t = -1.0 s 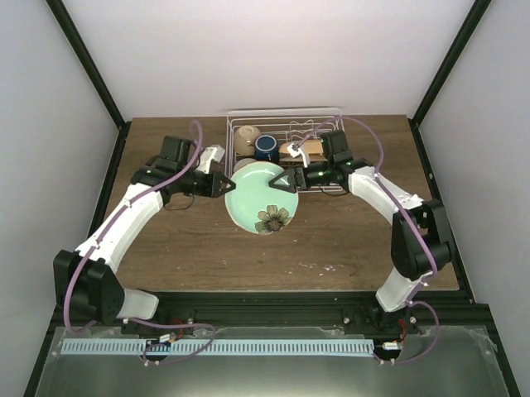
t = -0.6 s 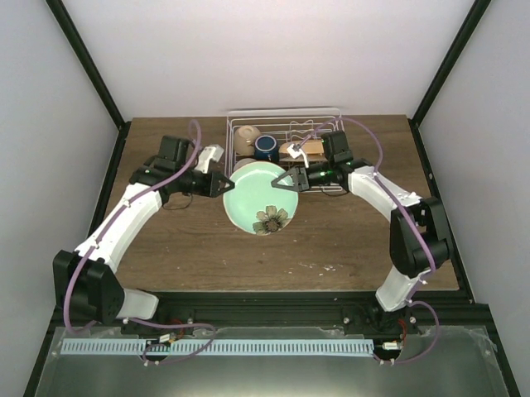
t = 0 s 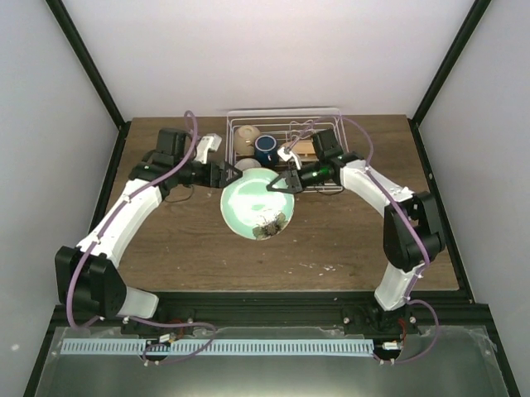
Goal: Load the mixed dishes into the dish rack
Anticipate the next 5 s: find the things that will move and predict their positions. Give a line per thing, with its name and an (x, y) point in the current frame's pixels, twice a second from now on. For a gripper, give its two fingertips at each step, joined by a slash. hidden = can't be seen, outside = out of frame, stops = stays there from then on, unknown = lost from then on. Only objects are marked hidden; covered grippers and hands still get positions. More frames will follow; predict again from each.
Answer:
mint green plate with flower pattern: (258, 204) (278, 182) (301, 175) (308, 174) (313, 167) (313, 169) (310, 172) stops
robot's left gripper: (226, 172)/(241, 174) (206, 154)/(223, 153) (208, 155)/(225, 154) (208, 156)/(225, 154) (209, 156)/(226, 154) (210, 157)/(226, 154) (210, 158)/(226, 156) (210, 160)/(226, 157) (211, 162)/(227, 159) (211, 162)/(227, 160) (203, 152)/(220, 149)
robot's right gripper: (269, 188)/(270, 187) (290, 162)/(292, 159) (313, 160)/(315, 156) (320, 165)/(321, 161) (322, 159)/(323, 155) (317, 165)/(318, 161) (312, 169)/(312, 165) (303, 171)/(303, 167) (301, 172)/(301, 167) (301, 177)/(305, 149) (287, 166)/(302, 132)

